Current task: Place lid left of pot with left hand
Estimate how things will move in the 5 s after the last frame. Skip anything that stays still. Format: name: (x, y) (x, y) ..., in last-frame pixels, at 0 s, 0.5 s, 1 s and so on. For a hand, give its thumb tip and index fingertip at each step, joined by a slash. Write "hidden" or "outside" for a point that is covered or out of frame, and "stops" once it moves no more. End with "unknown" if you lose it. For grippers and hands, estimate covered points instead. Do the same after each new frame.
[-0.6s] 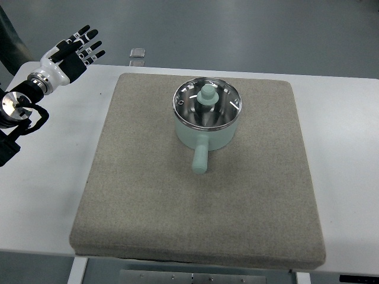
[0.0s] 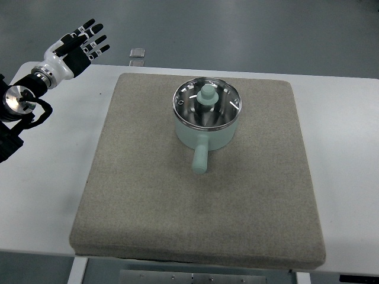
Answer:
black and white robot hand: (102, 26)/(94, 21) (128, 46)/(129, 22) (154, 66)/(165, 24) (169, 83)/(194, 47) (182, 96)/(218, 67) (188, 99)/(220, 75) (194, 101)/(221, 83) (200, 102)/(221, 90) (202, 100)/(219, 91) (202, 97)/(215, 90) (205, 92)/(217, 85)

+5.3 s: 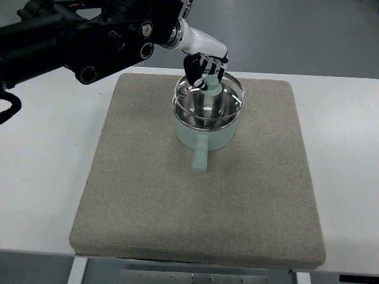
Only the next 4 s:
glass lid with mint green knob: (210, 95) (179, 77) (137, 72) (116, 97) (127, 111) stops
black and white robot hand: (206, 89)/(219, 81) (175, 71)/(187, 63) (132, 66)/(143, 57) (110, 93)/(120, 82) (116, 113)/(137, 80) (126, 82)/(130, 42) (122, 44)/(112, 18) (96, 24)/(89, 16) (90, 16)/(89, 11)

